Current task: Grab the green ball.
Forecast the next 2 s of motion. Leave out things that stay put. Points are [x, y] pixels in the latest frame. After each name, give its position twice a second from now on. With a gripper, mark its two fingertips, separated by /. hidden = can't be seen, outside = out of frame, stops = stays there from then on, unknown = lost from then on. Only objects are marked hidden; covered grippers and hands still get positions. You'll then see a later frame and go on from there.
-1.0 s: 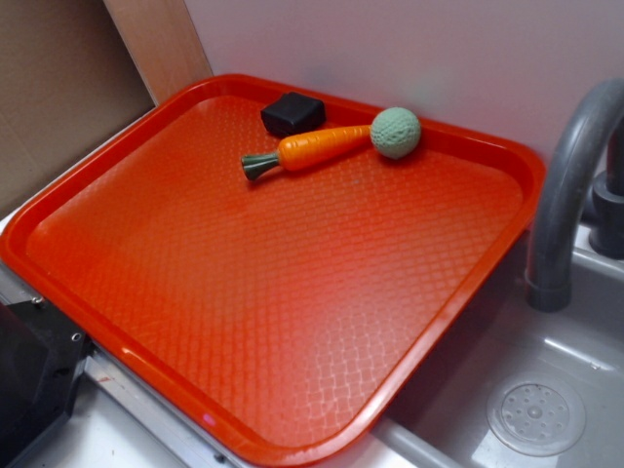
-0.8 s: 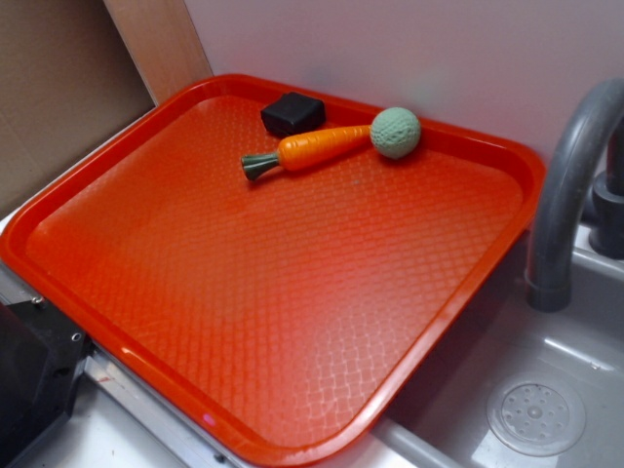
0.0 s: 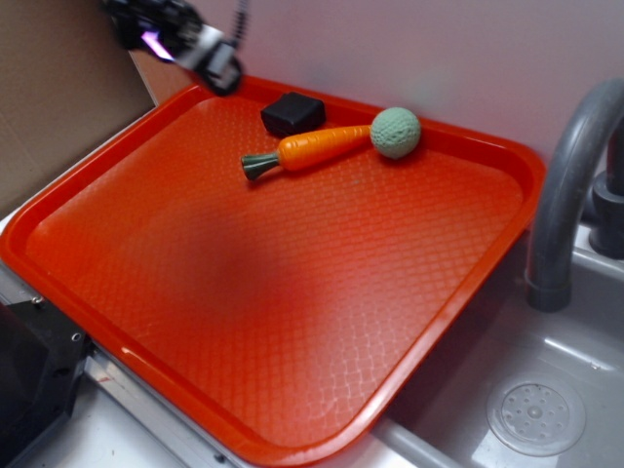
green crocheted ball: [395, 133] [395, 133] [402, 135] [348, 113] [294, 92]
robot's right gripper: [224, 82]/[263, 108] [347, 120]/[379, 153] [402, 146]/[437, 176] [421, 171]/[448, 190] [315, 116]/[338, 134]

